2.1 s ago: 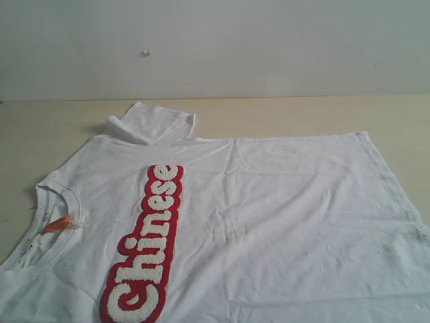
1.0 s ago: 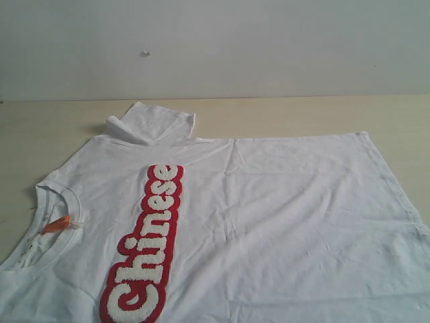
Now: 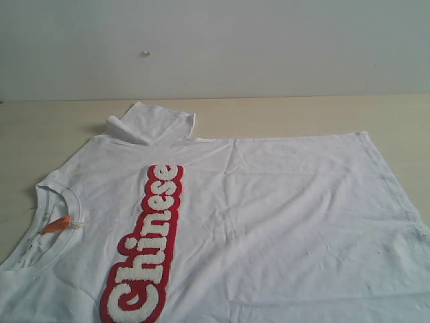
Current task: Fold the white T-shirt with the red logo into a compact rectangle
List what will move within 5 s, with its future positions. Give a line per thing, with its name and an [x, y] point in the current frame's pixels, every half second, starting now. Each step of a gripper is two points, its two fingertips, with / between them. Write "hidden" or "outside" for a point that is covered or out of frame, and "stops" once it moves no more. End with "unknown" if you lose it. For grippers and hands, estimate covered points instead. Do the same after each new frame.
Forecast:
robot's left gripper: outside outside outside outside outside outside [46, 67]/[46, 68] [71, 86]/[71, 86] [88, 125]/[89, 125] [66, 139]/[66, 140] [24, 230]/[24, 230]
robot's right gripper: outside outside outside outside outside outside [371, 38]/[372, 38] [373, 29]/[373, 29] stops

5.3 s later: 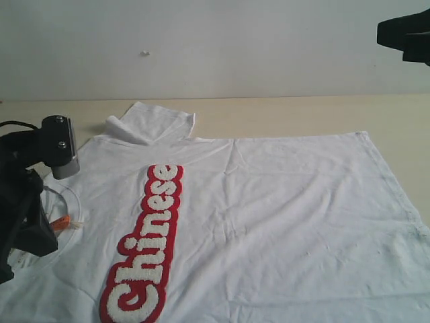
robot's left gripper: [50, 251]/[50, 251] [69, 211]/[69, 211] [69, 212]/[69, 212] [71, 207]/[71, 208] [73, 200]/[73, 201] [73, 200]/[74, 201] [73, 200]/[73, 201] [50, 229]/[49, 230] [48, 226]/[48, 226] [50, 229]/[50, 229] [63, 202]/[63, 245]
robot's right gripper: [373, 29]/[373, 29] [354, 25]/[354, 25] [403, 27]/[403, 27] [401, 82]/[401, 82] [394, 110]/[394, 109] outside [399, 201]/[399, 201] [370, 174]/[370, 174] [360, 175]/[360, 175] [371, 200]/[371, 199] [376, 232]/[383, 175]

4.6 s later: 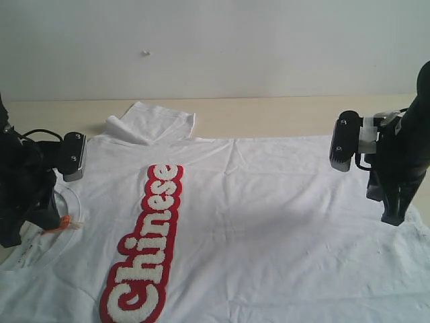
robot's left gripper: [55, 228]/[54, 228] [62, 198]/[66, 247] [62, 215]/[53, 268] [62, 215]/[52, 268] [62, 215]/[52, 268] [62, 215]/[52, 268] [76, 214]/[57, 267] [68, 216]/[53, 246] [69, 212]/[53, 256] [67, 193]/[51, 239] [72, 204]/[56, 249]
robot's right gripper: [371, 199]/[372, 192] [381, 234]/[380, 175] [400, 248]/[378, 188] [422, 254]/[402, 196] [409, 251]/[393, 201] [404, 243]/[395, 213] [400, 233]/[397, 222] stops

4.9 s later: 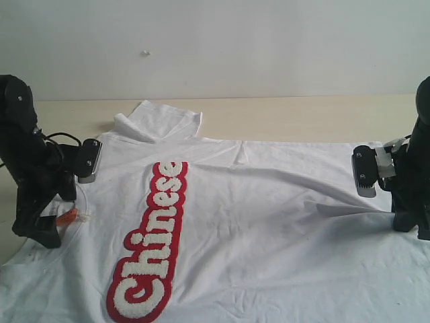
white T-shirt with red logo: [222, 229] [222, 229] [220, 230] [220, 230] [220, 230] [219, 232] [214, 234] [190, 205] [177, 190] [179, 197] [181, 204]
robot's left gripper: [72, 202]/[55, 247] [72, 225]/[71, 229] [68, 204]/[53, 250] [99, 196]/[80, 247] [100, 202]/[83, 252] [94, 215]/[85, 242] [76, 223]/[75, 225] [42, 157]/[41, 160] outside outside outside
robot's right gripper: [400, 233]/[398, 222] [400, 233]/[398, 222] [398, 233]/[397, 222] [396, 233]/[396, 222] [395, 233]/[395, 222] [393, 232]/[393, 221] [394, 225]/[394, 217] [416, 138]/[416, 133] outside outside outside

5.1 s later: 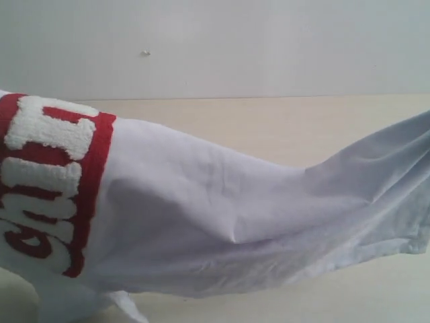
white T-shirt with red logo: [181, 205] [181, 205] [180, 205] [179, 205] [179, 205] [179, 205] [179, 205] [179, 205] [179, 205] [179, 205] [193, 204]
robot's left gripper: outside outside [47, 164]/[48, 167] [53, 122]/[73, 153] [32, 104]/[58, 137] [36, 172]/[37, 173] [92, 243]/[93, 271] [109, 279]/outside [103, 295]/outside [105, 313]/[105, 316] [101, 286]/[101, 289]
robot's right gripper: outside outside [375, 152]/[376, 150] [355, 152]/[379, 121] [355, 137]/[387, 108] [361, 162]/[363, 160] [336, 165]/[338, 164] stops

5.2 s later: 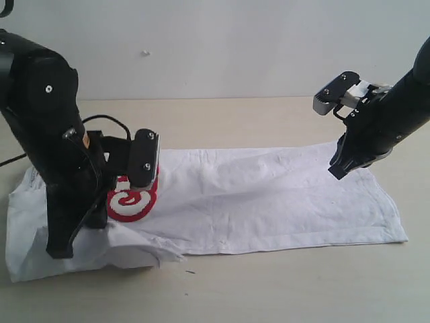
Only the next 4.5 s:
white T-shirt with red logo: [199, 203] [202, 198] [202, 198] [202, 198] [202, 198] [202, 198] [202, 198] [202, 198] [203, 198] [209, 198]
robot's left gripper: [100, 225]/[99, 228] [128, 135]/[129, 179] [62, 161]/[81, 200] [44, 169]/[78, 171] [9, 168]/[26, 164] [9, 183]/[35, 177] [8, 194]/[43, 186] [14, 199]/[47, 192] [30, 205]/[59, 195] [68, 208]/[75, 204]

